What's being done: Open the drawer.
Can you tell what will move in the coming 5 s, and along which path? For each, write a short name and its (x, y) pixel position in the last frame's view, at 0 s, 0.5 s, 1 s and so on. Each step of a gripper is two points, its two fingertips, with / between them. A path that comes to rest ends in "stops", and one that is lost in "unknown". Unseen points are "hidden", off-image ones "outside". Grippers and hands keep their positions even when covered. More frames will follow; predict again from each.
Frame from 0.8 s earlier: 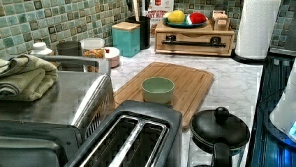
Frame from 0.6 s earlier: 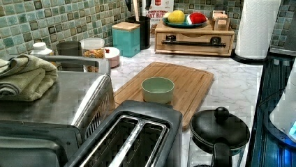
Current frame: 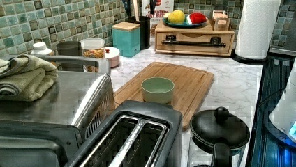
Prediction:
black robot gripper: (129, 16)/(152, 14) (146, 25)/(161, 20) (158, 28)/(167, 22) (170, 28)/(177, 22) (184, 28)/(190, 21) (182, 29)/(188, 22) (185, 38)/(190, 29) (187, 45)/(190, 35) (188, 52)/(190, 41) (191, 57)/(193, 46) (194, 58)/(195, 50)

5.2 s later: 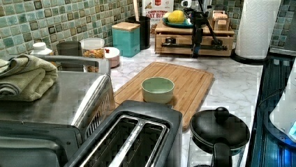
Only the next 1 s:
wooden drawer with black handle: (194, 41) (194, 45) (194, 52)
black robot gripper: (195, 58)/(196, 51) (194, 65)/(195, 57) (192, 74)/(193, 66)

